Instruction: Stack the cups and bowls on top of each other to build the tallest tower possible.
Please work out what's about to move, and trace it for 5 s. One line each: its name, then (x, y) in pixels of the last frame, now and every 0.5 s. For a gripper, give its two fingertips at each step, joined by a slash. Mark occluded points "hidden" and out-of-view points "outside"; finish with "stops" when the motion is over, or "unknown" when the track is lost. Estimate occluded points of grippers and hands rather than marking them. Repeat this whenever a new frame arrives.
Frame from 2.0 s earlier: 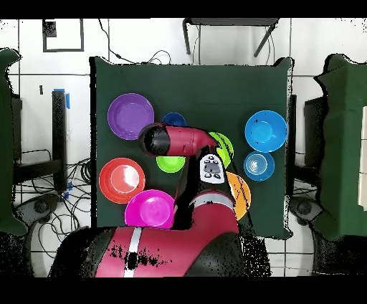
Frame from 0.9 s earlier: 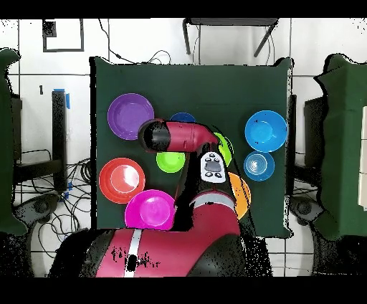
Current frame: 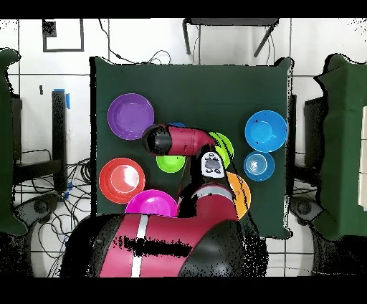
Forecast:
dark blue cup: (176, 136) (175, 135) (174, 134) (179, 130) (184, 127) (188, 126) (189, 126) (189, 126) (192, 123) stops
gripper: (162, 130)/(172, 131) (162, 129)/(172, 130) (161, 126)/(171, 127) (164, 120)/(174, 120) (167, 115)/(178, 116) (168, 116)/(179, 117) (169, 119)/(179, 120) (173, 120)/(180, 120) (178, 120)/(178, 120) stops

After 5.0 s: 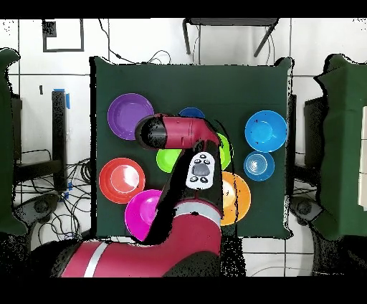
dark blue cup: (192, 121) (191, 119) (197, 122) (207, 131) (214, 143) (218, 150) (221, 151) (222, 152) (222, 153) (222, 156) (221, 157)
gripper: (176, 119)/(176, 119) (176, 117)/(176, 117) (183, 119)/(183, 119) (193, 129)/(193, 129) (197, 141)/(197, 141) (203, 147)/(203, 147) (205, 147)/(205, 147) (206, 148)/(206, 148) (206, 149)/(206, 149) (206, 153)/(206, 153) (204, 154)/(204, 154)

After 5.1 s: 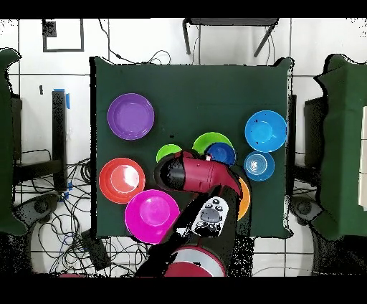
gripper: (204, 154)/(204, 154) (204, 154)/(204, 154) (208, 154)/(208, 154) (210, 150)/(210, 150) (208, 148)/(208, 148) (206, 150)/(206, 150) (205, 153)/(205, 153) (199, 153)/(210, 156) (197, 152)/(208, 154) (194, 150)/(205, 153) (189, 149)/(200, 152)

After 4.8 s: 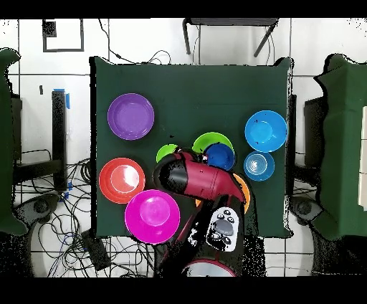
gripper: (192, 149)/(203, 152) (182, 148)/(193, 151) (173, 148)/(183, 152) (172, 147)/(183, 152) (167, 147)/(177, 152) (154, 149)/(165, 153) (137, 144)/(148, 149) (124, 140)/(134, 145) (118, 148)/(128, 154) (127, 147)/(136, 152) (148, 133)/(158, 139)

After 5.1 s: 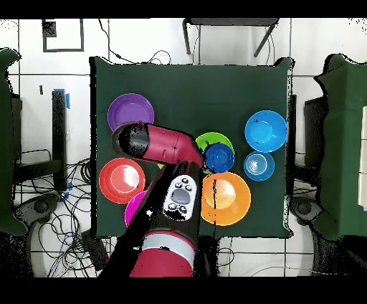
gripper: (155, 128)/(164, 135) (186, 110)/(196, 117) (209, 97)/(220, 104) (225, 91)/(235, 98) (238, 95)/(248, 101) (245, 98)/(256, 103) (241, 104)/(251, 108) (238, 113)/(248, 117) (237, 118)/(247, 121) (236, 117)/(247, 121) (239, 115)/(250, 118)

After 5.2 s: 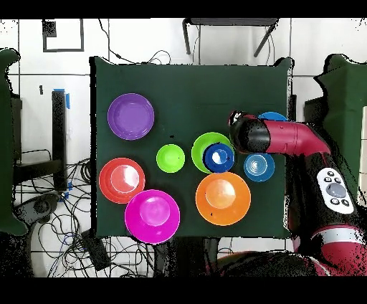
light blue bowl: (271, 132) (272, 132) (272, 132) (271, 132) (270, 130) (268, 130) (265, 131) (259, 131) (256, 129) (251, 133) (241, 141)
gripper: (240, 114)/(251, 118) (244, 116)/(255, 119) (247, 122)/(257, 126) (251, 124)/(251, 124) (250, 124)/(250, 124) (250, 123)/(250, 123) (247, 124)/(247, 124) (239, 125)/(239, 125) (235, 122)/(235, 122) (231, 123)/(231, 123) (217, 135)/(217, 135)

